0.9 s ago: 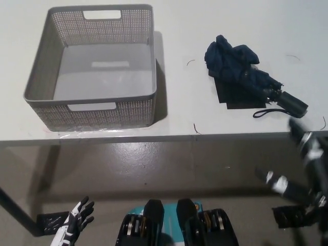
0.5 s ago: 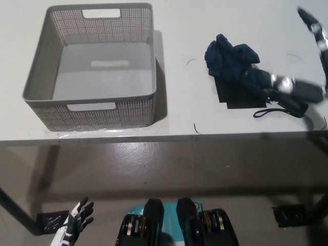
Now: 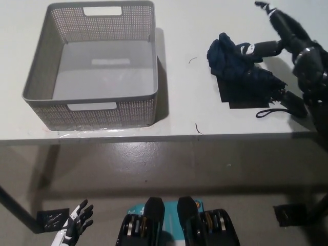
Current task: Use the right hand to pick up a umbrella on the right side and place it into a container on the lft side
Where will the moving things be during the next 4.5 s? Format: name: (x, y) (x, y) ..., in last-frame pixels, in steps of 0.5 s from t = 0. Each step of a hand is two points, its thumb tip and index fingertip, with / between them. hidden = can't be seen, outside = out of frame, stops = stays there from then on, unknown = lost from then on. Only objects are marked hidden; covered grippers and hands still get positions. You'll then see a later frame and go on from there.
navy folded umbrella: (249, 75) (249, 75) (249, 75) (245, 70) (186, 15) hidden (72, 32) (89, 82) stops
left robot hand: (70, 216)/(87, 200) (70, 215)/(88, 199) (71, 214)/(89, 198) (71, 216)/(89, 199) (71, 217)/(89, 200) (75, 218)/(92, 201) (84, 218)/(102, 201) (91, 215)/(110, 199) (94, 216)/(112, 200) (96, 217)/(114, 201)
right robot hand: (235, 50)/(256, 3) (232, 80)/(250, 44) (236, 94)/(248, 69) (237, 82)/(245, 64) (173, 23)/(183, 12) outside (69, 39)/(78, 15) (93, 73)/(106, 24) (107, 60)/(125, 9) (115, 52)/(137, 0)

